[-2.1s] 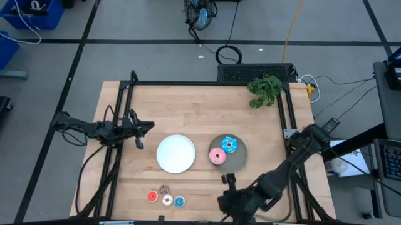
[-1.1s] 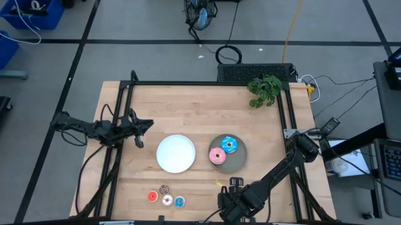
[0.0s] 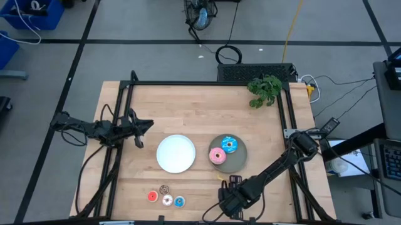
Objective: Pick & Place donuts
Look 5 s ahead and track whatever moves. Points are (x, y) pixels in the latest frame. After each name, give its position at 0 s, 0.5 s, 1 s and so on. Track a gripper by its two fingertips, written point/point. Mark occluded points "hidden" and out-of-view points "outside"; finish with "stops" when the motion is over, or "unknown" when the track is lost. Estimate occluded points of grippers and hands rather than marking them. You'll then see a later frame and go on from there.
large chocolate striped donut: hidden hidden (232, 199) (233, 195) (239, 185) (235, 175) (235, 165) (235, 161) stops
robot's right gripper: (230, 204)/(231, 193) (234, 201)/(234, 195) (233, 195)/(233, 194) (232, 188)/(232, 187) (241, 179)/(241, 178) (239, 174)/(239, 174) (232, 155)/(232, 155) (234, 159)/(234, 158) (234, 158)/(234, 158) (231, 157)/(232, 156) (231, 161)/(233, 154)

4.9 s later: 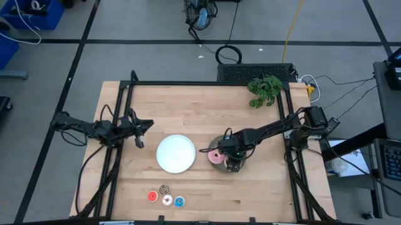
robot's left gripper: (154, 120)/(154, 122) (154, 120)/(154, 122) (154, 120)/(154, 122) (154, 120)/(154, 122) (154, 120)/(154, 122) (153, 119)/(154, 121) (151, 115)/(152, 117) (152, 116)/(153, 118) (156, 127)/(156, 128) (153, 119)/(153, 121) (157, 131)/(157, 133)
robot's right gripper: (231, 160)/(233, 155) (234, 164)/(237, 155) (234, 162)/(237, 153) (246, 156)/(247, 150) (240, 142)/(240, 142) (248, 136)/(248, 136) (250, 134)/(250, 134) (252, 132)/(252, 132) (251, 132)/(251, 132) (252, 131)/(252, 131) (249, 134)/(249, 134)

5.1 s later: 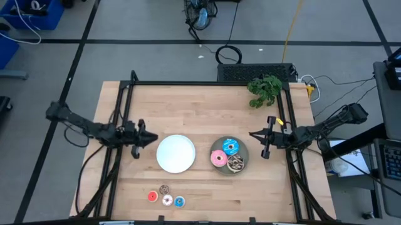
small red donut: (153, 196) (153, 196) (153, 196) hidden (153, 196) (153, 196) (153, 196) (153, 195) (153, 194) (155, 178) hidden
robot's left gripper: (159, 136)/(159, 138) (166, 165)/(166, 168) (159, 190)/(159, 192) (156, 192)/(157, 196) (150, 181)/(152, 192) (152, 187)/(154, 197) (151, 188)/(153, 197) (154, 192)/(154, 197) (154, 191)/(154, 192) (157, 173)/(157, 174) (172, 140)/(172, 140)

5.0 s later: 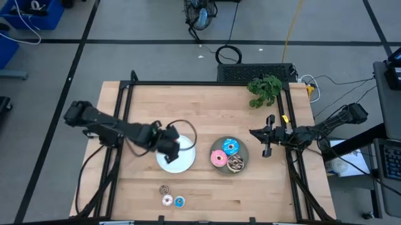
robot's left gripper: (172, 140)/(172, 140) (173, 140)/(173, 141) (174, 143)/(175, 144) (174, 144)/(177, 148) (177, 140)/(181, 147) (170, 144)/(173, 152) (160, 159)/(161, 160) (162, 167)/(162, 167) (164, 179)/(164, 180) (168, 191)/(168, 194) (164, 184)/(166, 192)

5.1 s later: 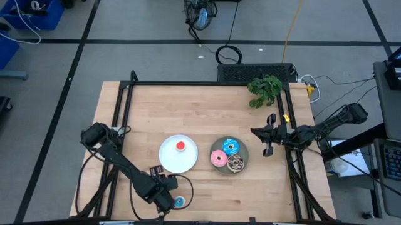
robot's left gripper: (164, 183)/(166, 191) (163, 180)/(165, 187) (165, 182)/(167, 189) (162, 180)/(164, 187) (162, 182)/(164, 189) (164, 185)/(164, 186) (166, 184)/(166, 184) (170, 177)/(170, 177) (174, 155)/(174, 156) (172, 151)/(172, 152) (172, 151)/(173, 153)

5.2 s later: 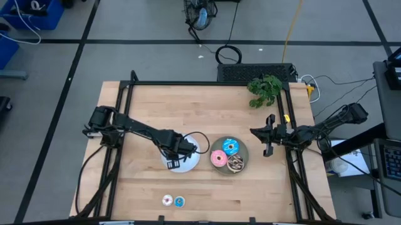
robot's left gripper: (172, 149)/(172, 154) (172, 144)/(174, 150) (169, 162)/(169, 162) (167, 167)/(167, 167) (168, 164)/(168, 164) (171, 164)/(171, 164) (173, 188)/(173, 188) (171, 201)/(171, 201) (171, 200)/(171, 200) (171, 200)/(171, 200) (172, 195)/(173, 203)

